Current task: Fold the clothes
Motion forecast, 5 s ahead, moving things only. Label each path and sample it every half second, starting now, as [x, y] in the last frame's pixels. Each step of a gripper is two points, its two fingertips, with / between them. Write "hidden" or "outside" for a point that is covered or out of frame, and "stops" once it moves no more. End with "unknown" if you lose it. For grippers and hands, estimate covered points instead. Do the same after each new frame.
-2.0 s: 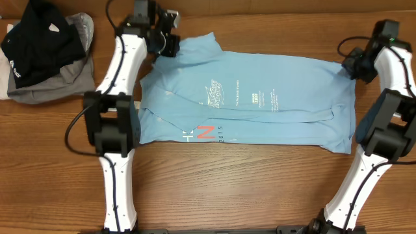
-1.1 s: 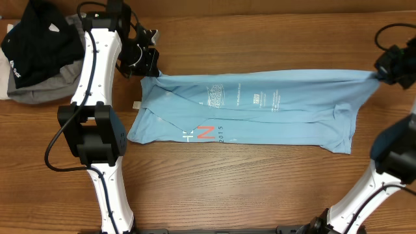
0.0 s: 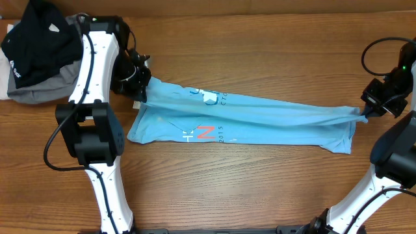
light blue printed T-shirt: [241, 119] [240, 119] [239, 119] [239, 120] [240, 120] [240, 120] [239, 120] [216, 114] [213, 113] stops
robot's left gripper: [145, 103]/[145, 103] [144, 120]/[144, 120] [136, 123]/[147, 122] [141, 113]/[145, 113] [162, 103]/[162, 103] [171, 99]/[171, 99] [167, 100]/[167, 100] [137, 94]/[137, 94] [119, 88]/[146, 85] stops
robot's right gripper: [363, 117]/[363, 117] [363, 119]/[363, 119] [353, 110]/[379, 129] [351, 106]/[368, 119] [328, 107]/[329, 108] [338, 117]/[340, 118] [342, 120]/[342, 120] [349, 114]/[351, 115] [337, 100]/[357, 116] [312, 113]/[329, 129] [302, 127]/[303, 127]

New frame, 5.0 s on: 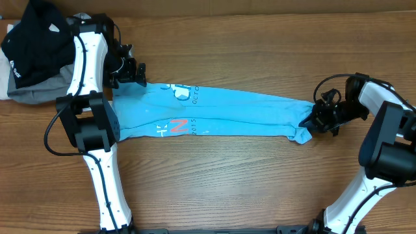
light blue printed T-shirt: [209, 113] [221, 114] [218, 114] [205, 114] stops
robot's left gripper: [120, 88]/[146, 85] [120, 89]/[147, 86] [120, 89]/[147, 86] [120, 89]/[147, 86] [120, 89]/[147, 86] [120, 89]/[147, 86] [120, 89]/[147, 86] [120, 89]/[147, 86] [119, 89]/[145, 85] [114, 95]/[137, 85] [140, 110]/[160, 99]
robot's right gripper: [302, 127]/[302, 127] [334, 123]/[335, 123] [288, 109]/[289, 109] [248, 111]/[249, 111] [216, 117]/[241, 119] [239, 107]/[258, 112] [221, 131]/[230, 132] [215, 127]/[224, 128] [206, 132]/[224, 132] [286, 82]/[316, 94] [314, 84]/[343, 100]

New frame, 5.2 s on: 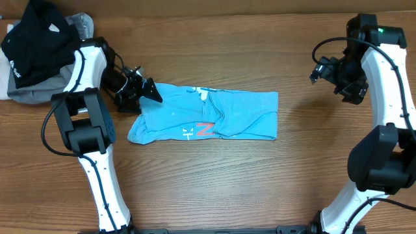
light blue printed T-shirt: [203, 113] [209, 114] [209, 113] [209, 112] [210, 111] stops
robot's left gripper: [144, 113]/[163, 101] [166, 110]/[166, 110] [135, 93]/[136, 92] [181, 86]/[182, 86] [213, 96]/[216, 96] [225, 102]/[233, 104] [190, 87]/[216, 91] [188, 102]/[213, 104] [204, 102]/[212, 103] [233, 119]/[233, 119] [231, 126]/[253, 133]

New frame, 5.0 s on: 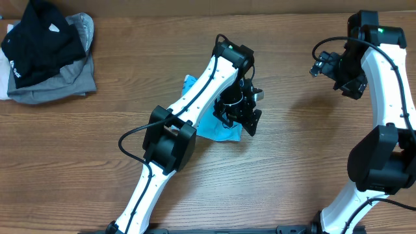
light blue printed T-shirt: [212, 109] [212, 109] [212, 109] [218, 110] [212, 99] [145, 50] [104, 31] [82, 27] [63, 25] [48, 29] [36, 33]
robot's left gripper: [231, 126]/[253, 133] [184, 82]/[208, 82] [167, 101]/[187, 94] [191, 108]/[203, 106] [187, 90]/[188, 90] [135, 44]/[136, 44] [89, 25]/[90, 25] [53, 22]/[54, 22] [40, 16]/[42, 16] [19, 28]/[21, 28] outside/[16, 49]

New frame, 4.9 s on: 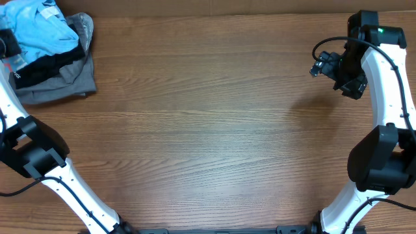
robot's left gripper: [1, 48]/[8, 46] outside [20, 24]/[20, 24] [21, 39]/[25, 37] outside [41, 5]/outside stops
robot's right gripper: [314, 77]/[343, 93] [314, 77]/[343, 93] [314, 77]/[343, 93] [314, 74]/[343, 91] [310, 65]/[338, 82] [340, 106]/[382, 124] [347, 122]/[392, 138] [347, 135]/[391, 142] [319, 125]/[354, 125] [314, 125]/[346, 123] [308, 126]/[339, 124]

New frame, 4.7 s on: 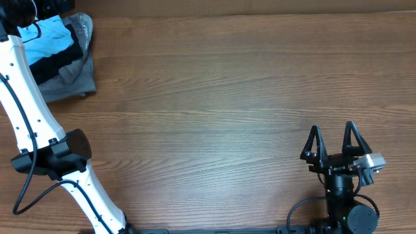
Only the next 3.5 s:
robot's left gripper: [42, 5]/outside [42, 5]/outside [42, 5]/outside [53, 23]/[84, 11] [98, 66]/[138, 75] [106, 122]/[145, 128] [113, 135]/[149, 140] [112, 135]/[148, 140]
robot's right gripper: [315, 126]/[347, 122] [301, 130]/[331, 130] stops

